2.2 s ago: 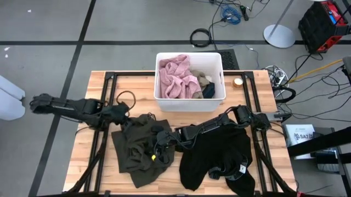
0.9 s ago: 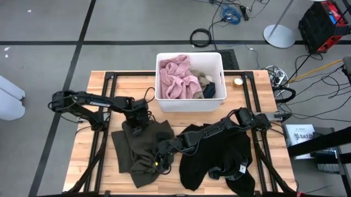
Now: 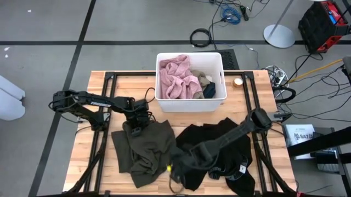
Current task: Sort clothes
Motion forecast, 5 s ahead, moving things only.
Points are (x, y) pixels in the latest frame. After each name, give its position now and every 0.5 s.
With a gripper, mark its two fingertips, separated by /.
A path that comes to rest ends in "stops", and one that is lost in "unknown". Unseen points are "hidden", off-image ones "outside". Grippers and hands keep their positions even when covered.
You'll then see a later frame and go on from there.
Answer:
olive green garment: (143, 150) (143, 150) (143, 150) (143, 150) (143, 150) (143, 148) (148, 144) (155, 132) (162, 108) (176, 66) (192, 36)
robot's left gripper: (141, 133)/(141, 133) (142, 134)/(142, 134) (141, 134)/(142, 135) (142, 134)/(142, 135) (142, 134)/(142, 134) (144, 135)/(144, 136) (149, 137)/(149, 137) (153, 136)/(153, 136) (157, 118)/(156, 119) (169, 67)/(169, 68) (180, 13)/(179, 13)
robot's right gripper: (170, 168)/(173, 162) (165, 177)/(164, 171) (161, 170)/(160, 161) (161, 174)/(157, 162) (160, 174)/(155, 164) (155, 156)/(153, 150) (159, 148)/(159, 147) (165, 137)/(165, 136) (169, 104)/(170, 103) (183, 53)/(184, 52) outside

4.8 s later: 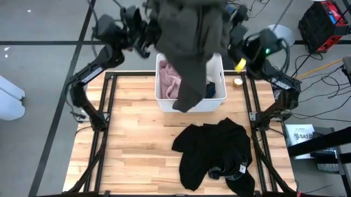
olive green garment: (191, 37) (195, 33) (194, 33) (195, 52) (199, 72) (197, 73) (195, 75) (191, 76) (191, 77) (190, 83) (189, 85)
robot's left gripper: (174, 27)/(174, 28) (187, 10)/(187, 10) (180, 8)/(180, 8) (190, 56)/(190, 56) (187, 79)/(187, 80) (172, 77)/(172, 78) (166, 71)/(167, 76) (149, 57)/(150, 64) (138, 51)/(140, 58) (137, 50)/(139, 57) (136, 53)/(138, 60)
robot's right gripper: (201, 14)/(202, 12) outside outside (199, 39)/(200, 38) (204, 63)/(204, 63) (208, 67)/(209, 66) (208, 66)/(209, 66) (200, 71)/(200, 70) (192, 77)/(193, 77) (194, 86)/(195, 85) (193, 87)/(194, 85)

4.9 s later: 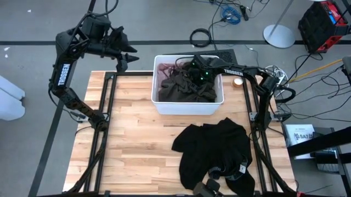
olive green garment: (189, 85) (189, 85) (189, 85) (190, 85) (190, 89) (191, 92) (193, 94) (194, 97) (193, 99) (191, 101) (186, 91)
white plastic bin: (188, 84) (187, 85) (187, 85) (187, 85) (188, 87) (190, 89) (193, 92) (195, 94) (194, 96) (191, 96) (186, 88)
robot's left gripper: (137, 51)/(139, 59) (136, 53)/(138, 60) (136, 53)/(138, 60) (136, 53)/(138, 60) (137, 53)/(139, 61) (142, 54)/(144, 61) (142, 55)/(144, 61) (143, 55)/(144, 62) (144, 58)/(145, 65) stops
robot's right gripper: (192, 87)/(193, 86) (195, 86)/(198, 81) (194, 75)/(196, 68) (192, 59)/(192, 59) (199, 81)/(199, 81) (207, 94)/(207, 94) (207, 84)/(207, 84) (197, 77)/(197, 77) (187, 102)/(187, 102) (182, 105)/(182, 105) (178, 92)/(178, 92)

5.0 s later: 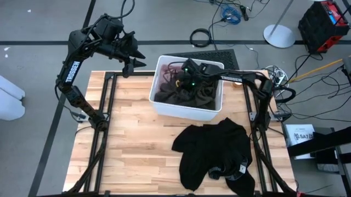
robot's left gripper: (144, 58)/(145, 65) (144, 59)/(145, 66) (151, 75)/(150, 83) (155, 111)/(154, 120) (178, 162)/(176, 171) (195, 171)/(192, 180) (209, 170)/(209, 178) (213, 168)/(213, 176) (211, 161)/(212, 167) (209, 159)/(209, 159) (191, 135)/(191, 135)
robot's right gripper: (178, 92)/(178, 92) (186, 96)/(186, 96) (203, 104)/(203, 104) (217, 147)/(217, 147) (228, 169)/(228, 169) (226, 159)/(226, 159) (224, 155)/(224, 155) (224, 155)/(224, 155) (223, 153)/(223, 153) (223, 153)/(223, 153) (221, 158)/(221, 158)

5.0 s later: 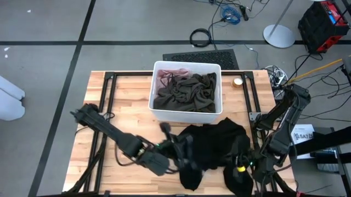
black garment: (214, 154) (212, 153) (212, 153) (212, 153) (210, 152) (209, 151) (208, 151) (206, 154) stops
robot's left gripper: (191, 135)/(191, 135) (177, 127)/(177, 127) (176, 127)/(176, 127) (176, 127)/(176, 127) (176, 127)/(176, 127) (168, 119)/(168, 119) (159, 122)/(159, 122) (154, 145)/(154, 145) (152, 161)/(152, 163) (146, 171)/(144, 178) (155, 147)/(155, 155)
robot's right gripper: (221, 158)/(221, 158) (204, 165)/(204, 165) (189, 168)/(190, 160) (185, 166)/(188, 156) (186, 161)/(186, 160) (195, 158)/(195, 158) (200, 149)/(200, 149) (194, 166)/(194, 166) (181, 177)/(181, 177) (182, 178)/(182, 178) (171, 165)/(171, 165)

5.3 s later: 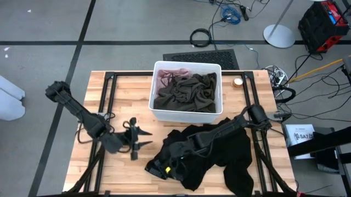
robot's left gripper: (152, 135)/(153, 142) (148, 130)/(148, 136) (148, 131)/(148, 138) (148, 131)/(148, 138) (147, 131)/(146, 139) (144, 132)/(143, 139) stops
robot's right gripper: (160, 165)/(159, 164) (151, 171)/(149, 163) (152, 171)/(151, 162) (154, 166)/(154, 166) (149, 164)/(149, 164) (145, 151)/(145, 151) (149, 164)/(149, 164) (165, 165)/(165, 164) (167, 167)/(166, 162) (167, 164)/(164, 155) (170, 164)/(168, 156)

